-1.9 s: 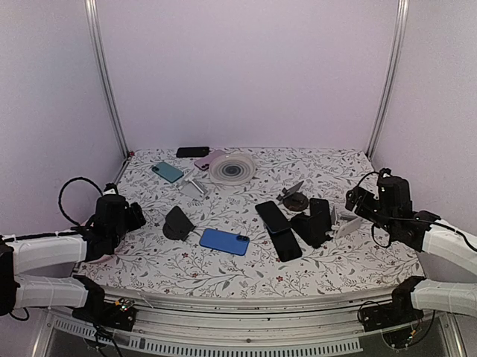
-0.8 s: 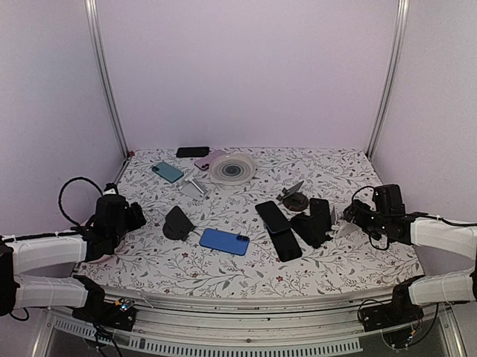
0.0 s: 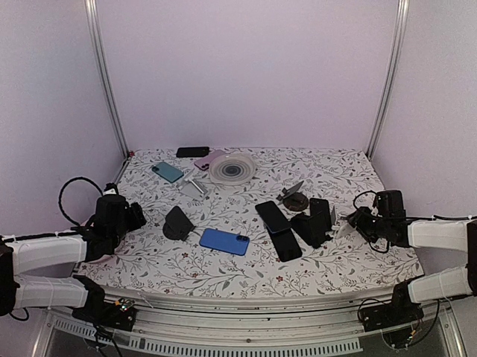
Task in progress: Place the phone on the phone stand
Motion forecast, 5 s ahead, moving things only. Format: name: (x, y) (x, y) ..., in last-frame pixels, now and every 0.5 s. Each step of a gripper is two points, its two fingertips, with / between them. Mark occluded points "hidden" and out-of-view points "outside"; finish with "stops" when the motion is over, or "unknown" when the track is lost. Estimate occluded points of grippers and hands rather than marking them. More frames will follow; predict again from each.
white folding phone stand: (345, 223) (342, 223) (343, 222) (344, 215) (332, 207) (306, 206) (276, 214) (263, 214) (264, 209) (262, 210) (258, 210)
robot's left gripper: (121, 215)/(141, 208) (121, 215)/(141, 208) (121, 215)/(141, 208) (120, 216)/(142, 208) (135, 198)/(158, 191) (173, 199)/(196, 196) (199, 202)/(217, 201) (215, 201)/(225, 200) (236, 207)/(241, 210) (249, 201)/(251, 202) (249, 201)/(250, 201)
robot's right gripper: (349, 217)/(358, 226) (352, 218)/(357, 223) (357, 220)/(358, 221) (358, 211)/(360, 212) (349, 198)/(350, 198) (313, 195)/(313, 196) (278, 204)/(278, 204) (269, 205)/(269, 205) (271, 197)/(271, 197) (269, 199)/(269, 199) (269, 199)/(268, 199)

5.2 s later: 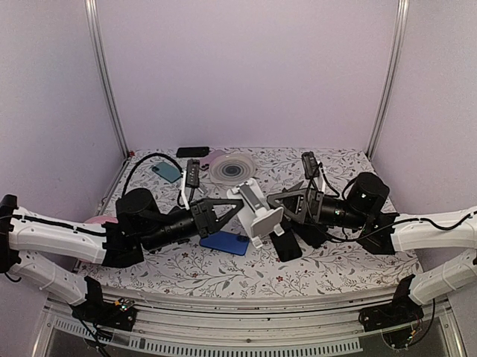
white folding phone stand: (256, 210) (243, 219) (238, 223) (236, 222) (236, 221) (237, 220) (240, 220) (252, 211) (300, 202) (346, 204) (348, 213)
robot's left gripper: (241, 203)/(242, 203) (226, 214)/(227, 214) (224, 218)/(225, 218) (221, 213)/(222, 213) (221, 213)/(222, 212) (221, 212)/(222, 211) (221, 214)/(227, 209) (215, 220)/(231, 206) (208, 223)/(223, 209) stops
robot's right gripper: (268, 200)/(267, 201) (277, 188)/(285, 189) (252, 196)/(274, 185) (228, 221)/(255, 204) (228, 223)/(257, 209) (233, 219)/(253, 210) (236, 219)/(257, 211) (252, 209)/(273, 203) (295, 197)/(315, 195) (340, 194)/(358, 196) (343, 209)/(361, 210)

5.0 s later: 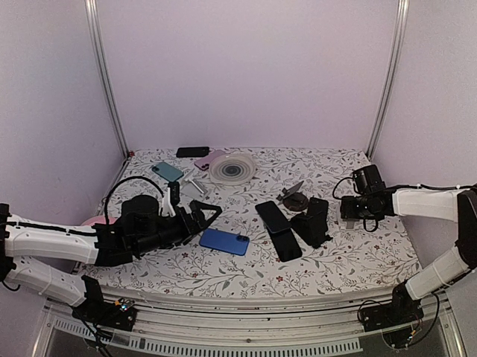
robot's left gripper: (204, 223)/(220, 209) (204, 223)/(220, 209) (204, 223)/(220, 209) (204, 222)/(220, 209) (204, 224)/(220, 212) (202, 227)/(219, 214) (196, 227)/(213, 215) stops
robot's right gripper: (342, 209)/(360, 209) (338, 210)/(362, 210) (338, 206)/(364, 207) (341, 199)/(368, 200) (330, 191)/(358, 190) (280, 203)/(308, 196) (254, 213)/(281, 204) (258, 220)/(283, 212) (258, 220)/(280, 213) (256, 218)/(275, 212) (253, 223)/(272, 216)

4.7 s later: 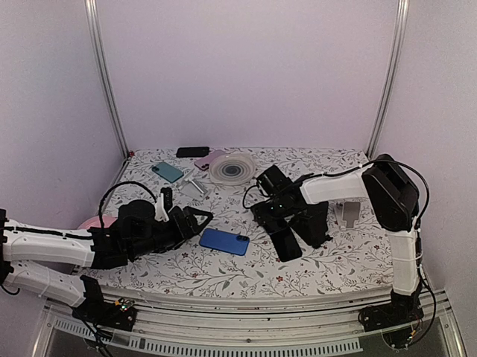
black phone with blue edges: (269, 217) (263, 219) (251, 223) (241, 222) (234, 222) (227, 220) (220, 215) (213, 207) (214, 203) (214, 201) (230, 202)
robot's left gripper: (195, 228)/(211, 215) (196, 231)/(213, 217) (192, 228)/(209, 214) (186, 218)/(202, 204) (205, 213)/(213, 207) (217, 208)/(218, 208) (207, 203)/(208, 203) (191, 191)/(191, 190) (187, 183)/(187, 183) (190, 183)/(190, 183) (192, 187)/(191, 183)
robot's right gripper: (256, 219)/(274, 213) (251, 220)/(271, 212) (238, 224)/(257, 214) (229, 224)/(248, 212) (216, 231)/(235, 216) (217, 231)/(236, 215) (219, 227)/(245, 207) (229, 214)/(244, 203) (235, 209)/(241, 206) (231, 210)/(231, 210) (239, 208)/(240, 208)

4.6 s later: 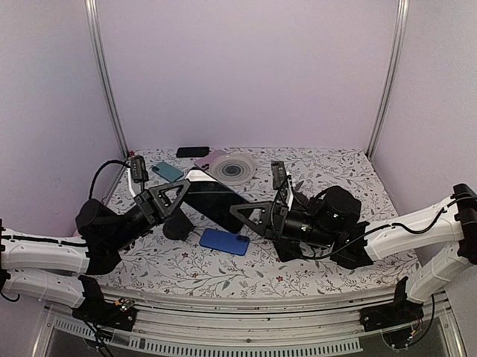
black phone with blue edges: (214, 200) (236, 203) (259, 206) (259, 239) (254, 269) (252, 277) (252, 279) (253, 282) (252, 276) (247, 244) (249, 218)
robot's left gripper: (190, 183)/(189, 182) (188, 191)/(190, 185) (176, 174)/(191, 177) (205, 191)/(215, 207) (226, 233)/(229, 248) (238, 257)/(239, 271) (246, 277)/(246, 286) (248, 284)/(248, 285) (249, 276)/(249, 278) (242, 246)/(243, 247) (241, 220)/(242, 221)
robot's right gripper: (231, 209)/(231, 209) (250, 201)/(251, 201) (273, 210)/(274, 209) (280, 236)/(281, 234) (268, 270)/(268, 268) (267, 275)/(267, 273) (266, 276)/(266, 274) (268, 279)/(268, 275) (262, 262)/(269, 237) (268, 215)/(288, 199) (275, 190)/(294, 194)

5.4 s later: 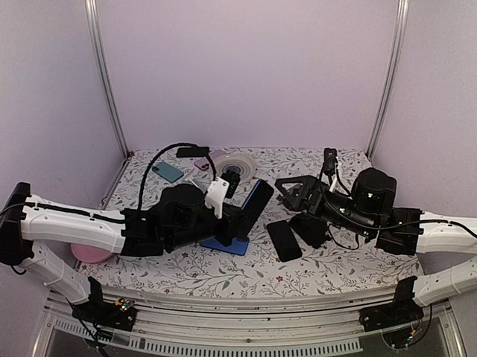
black phone with blue edges: (253, 209) (259, 210) (263, 211) (264, 210) (266, 211) (270, 211) (281, 201) (304, 191) (330, 187) (347, 186) (355, 194)
robot's left gripper: (248, 213)/(249, 214) (257, 214)/(258, 215) (261, 215)/(263, 216) (262, 213)/(264, 214) (260, 212)/(267, 215) (253, 206)/(275, 219) (238, 204)/(266, 218) (226, 202)/(254, 213) (217, 202)/(245, 210) (207, 202)/(235, 209) (206, 202)/(233, 208)
robot's right gripper: (276, 182)/(293, 192) (262, 193)/(280, 203) (260, 193)/(278, 204) (262, 193)/(275, 201) (262, 194)/(276, 202) (267, 194)/(283, 200) (275, 186)/(291, 191) (302, 175)/(319, 180) (327, 170)/(345, 175) (343, 171)/(361, 176) (351, 176)/(371, 180)

